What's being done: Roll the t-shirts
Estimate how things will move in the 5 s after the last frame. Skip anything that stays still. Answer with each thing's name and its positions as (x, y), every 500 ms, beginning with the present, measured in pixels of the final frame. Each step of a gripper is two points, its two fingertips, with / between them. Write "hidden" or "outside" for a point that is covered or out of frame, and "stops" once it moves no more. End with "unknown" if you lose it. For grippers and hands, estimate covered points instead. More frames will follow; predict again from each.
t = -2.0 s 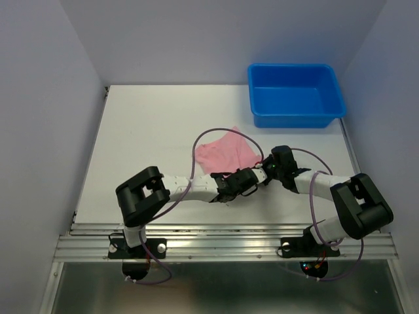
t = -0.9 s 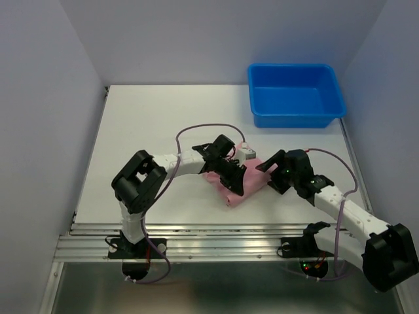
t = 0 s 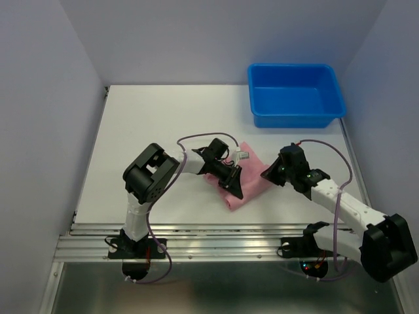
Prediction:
pink t-shirt: (239, 177) (239, 177) (240, 175) (241, 175) (239, 174) (233, 172) (233, 171) (234, 169) stops
robot's left gripper: (242, 197)/(243, 198) (241, 196)/(242, 197) (238, 193)/(238, 193) (234, 193)/(234, 193) (234, 193)/(234, 193) (229, 190)/(232, 191) (227, 184)/(227, 184) (218, 177)/(226, 180) (227, 179)/(227, 179) (221, 189)/(221, 189) (222, 183)/(222, 183)
robot's right gripper: (262, 174)/(262, 174) (256, 175)/(256, 175) (255, 172)/(255, 172) (260, 170)/(260, 170) (257, 180)/(257, 180) (253, 177)/(253, 177) stops

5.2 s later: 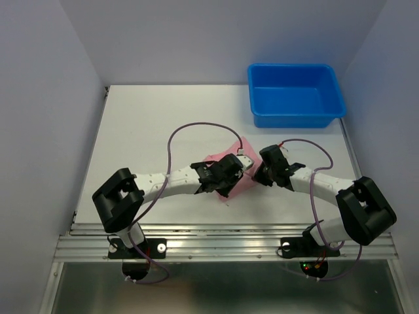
pink t-shirt: (234, 168) (234, 167) (233, 167) (234, 165) (240, 168) (249, 178) (252, 182) (250, 183) (248, 182) (243, 180) (236, 178)
robot's left gripper: (227, 187)/(229, 189) (224, 184)/(235, 194) (225, 185)/(236, 196) (224, 187)/(234, 197) (234, 190)/(234, 190) (238, 198)/(238, 198) (240, 201)/(240, 201) (238, 199)/(239, 199) (238, 199)/(239, 199) (237, 194)/(238, 194) (237, 189)/(237, 188)
robot's right gripper: (253, 178)/(253, 178) (254, 178)/(254, 178) (255, 178)/(255, 178) (255, 178)/(255, 178) (256, 175)/(258, 177) (271, 151)/(282, 158) (273, 162)/(281, 166) (269, 185)/(269, 185) (262, 186)/(262, 186) (257, 178)/(257, 178) (251, 172)/(251, 172)

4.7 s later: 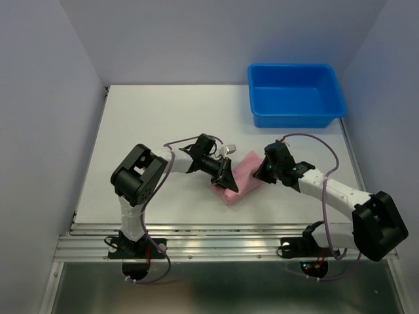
robot's left gripper: (238, 191)/(238, 191) (234, 188)/(235, 188) (221, 187)/(229, 186) (219, 172)/(231, 173) (227, 168)/(237, 168) (231, 170)/(242, 170) (234, 169)/(244, 170) (243, 175)/(243, 175) (243, 179)/(243, 179) (244, 178)/(244, 178) (239, 178)/(244, 177)
robot's right gripper: (254, 175)/(254, 175) (248, 170)/(248, 170) (245, 168)/(245, 168) (246, 168)/(246, 168) (246, 168)/(246, 168) (246, 167)/(246, 167) (260, 160)/(274, 167) (260, 166)/(277, 176) (255, 175)/(269, 187) (252, 171)/(261, 181) (254, 174)/(254, 174)

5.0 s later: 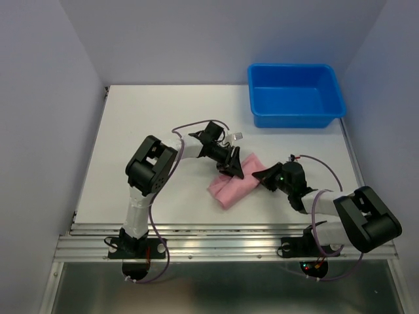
robot's left gripper: (239, 178)/(244, 177) (230, 162)/(231, 163) (243, 189)/(243, 189) (230, 189)/(230, 189) (231, 188)/(231, 188) (228, 183)/(228, 183) (219, 187)/(219, 187) (215, 182)/(215, 182) (213, 182)/(213, 182) (228, 179)/(228, 179) (224, 186)/(224, 186)
robot's right gripper: (254, 174)/(254, 174) (258, 176)/(258, 176) (259, 176)/(259, 177) (259, 176)/(259, 177) (266, 165)/(278, 174) (248, 176)/(248, 176) (235, 177)/(235, 177) (250, 165)/(250, 165) (251, 165)/(251, 165) (259, 160)/(259, 160) (262, 166)/(262, 166)

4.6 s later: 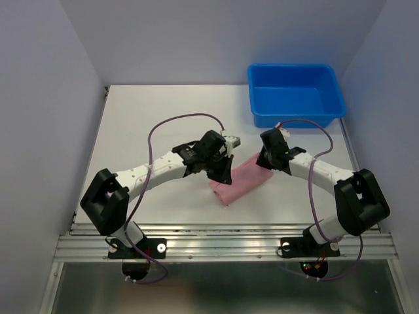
pink t-shirt: (241, 179) (242, 177) (242, 175) (241, 174) (245, 173) (247, 171) (249, 169) (248, 168) (247, 170) (251, 176) (249, 176)
robot's left gripper: (231, 183)/(231, 183) (223, 185)/(223, 185) (222, 176)/(222, 176) (219, 161)/(220, 162) (219, 175)/(226, 181) (222, 185)/(229, 194) (227, 181)/(233, 189) (229, 181)/(229, 181) (235, 195)/(246, 200) (234, 179)/(238, 180) (227, 171)/(227, 171)
robot's right gripper: (259, 162)/(259, 162) (262, 166)/(262, 166) (260, 162)/(260, 162) (258, 162)/(258, 162) (274, 152)/(289, 160) (276, 160)/(291, 168) (276, 160)/(290, 168) (275, 162)/(290, 170) (274, 163)/(289, 172) (275, 164)/(287, 171) (275, 177)/(276, 178)

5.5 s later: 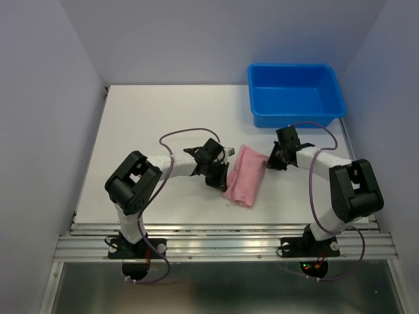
robot's left gripper: (227, 191)/(227, 191) (220, 180)/(222, 180) (225, 186)/(225, 186) (229, 199)/(229, 199) (230, 198)/(230, 198) (232, 199)/(232, 199) (233, 200)/(233, 200) (233, 201)/(233, 201) stops
robot's right gripper: (268, 165)/(269, 166) (269, 161)/(273, 163) (241, 188)/(249, 189) (235, 194)/(245, 194) (244, 195)/(244, 195) (245, 194)/(245, 194) (240, 189)/(240, 189) (237, 192)/(237, 192) (241, 193)/(241, 193) (239, 190)/(239, 190) (235, 196)/(235, 196)

